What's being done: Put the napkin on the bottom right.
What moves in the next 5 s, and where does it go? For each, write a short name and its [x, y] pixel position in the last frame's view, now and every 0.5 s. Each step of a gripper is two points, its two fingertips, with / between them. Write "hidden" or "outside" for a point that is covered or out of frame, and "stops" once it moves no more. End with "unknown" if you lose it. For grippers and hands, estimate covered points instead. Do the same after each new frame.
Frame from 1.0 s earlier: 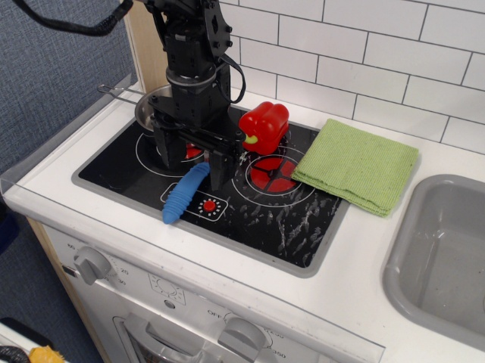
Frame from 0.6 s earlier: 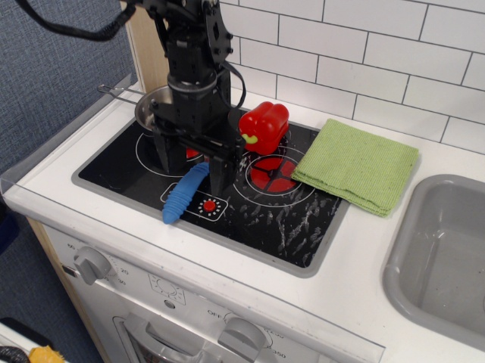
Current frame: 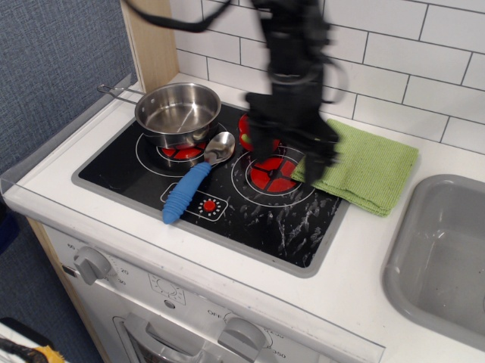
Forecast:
green napkin: [357, 166] [357, 166] [357, 166] [349, 178] [341, 190] [315, 221] [301, 234] [291, 231] [282, 232] [254, 237] [254, 240]
black robot gripper: [261, 160]/[311, 184] [318, 146]/[368, 167] [328, 149]/[377, 168] [319, 165]/[365, 189] [309, 181]/[352, 210] [281, 211]/[322, 244] [263, 225]/[305, 257] [253, 223]/[295, 253] [244, 225]/[286, 254] [219, 198]/[270, 226] [213, 203]/[264, 233]

